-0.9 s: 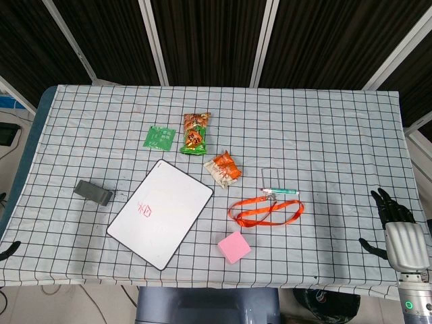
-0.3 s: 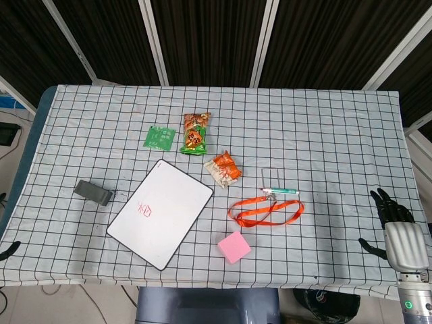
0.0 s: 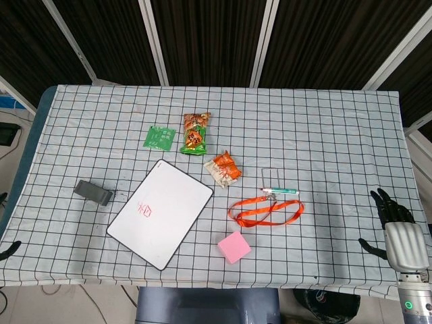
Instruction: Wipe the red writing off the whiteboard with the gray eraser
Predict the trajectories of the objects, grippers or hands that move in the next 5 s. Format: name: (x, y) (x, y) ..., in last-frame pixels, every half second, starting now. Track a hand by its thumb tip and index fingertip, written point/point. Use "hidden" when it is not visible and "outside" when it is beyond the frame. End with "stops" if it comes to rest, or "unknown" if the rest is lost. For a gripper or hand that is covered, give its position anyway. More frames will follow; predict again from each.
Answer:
gray eraser: (93, 193) (93, 193) (93, 193) (93, 193) (93, 193) (93, 193) (94, 192) (92, 192) (117, 187) (148, 196) (149, 201)
left robot hand: (20, 242)/(7, 193) (37, 231)/(38, 183) (53, 209)/(67, 165) (70, 203)/(84, 170) (83, 201)/(97, 176) (90, 201)/(102, 183) (90, 200)/(100, 184) (89, 200)/(99, 184) (113, 195)/(123, 179) (142, 204)/(157, 186) (142, 209)/(159, 193)

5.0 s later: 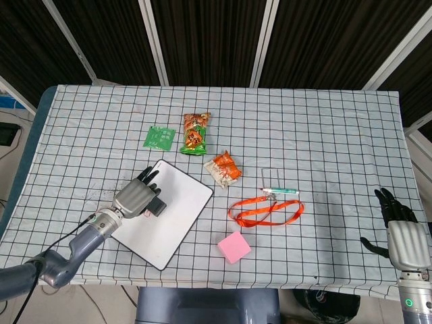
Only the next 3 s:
gray eraser: (149, 201) (141, 212) (144, 212) (144, 197) (128, 181) (100, 182) (94, 186)
left robot hand: (142, 209)/(159, 193) (134, 220)/(151, 204) (137, 220)/(155, 204) (138, 205)/(153, 188) (124, 190)/(136, 171) (97, 191)/(107, 171) (91, 195)/(101, 176)

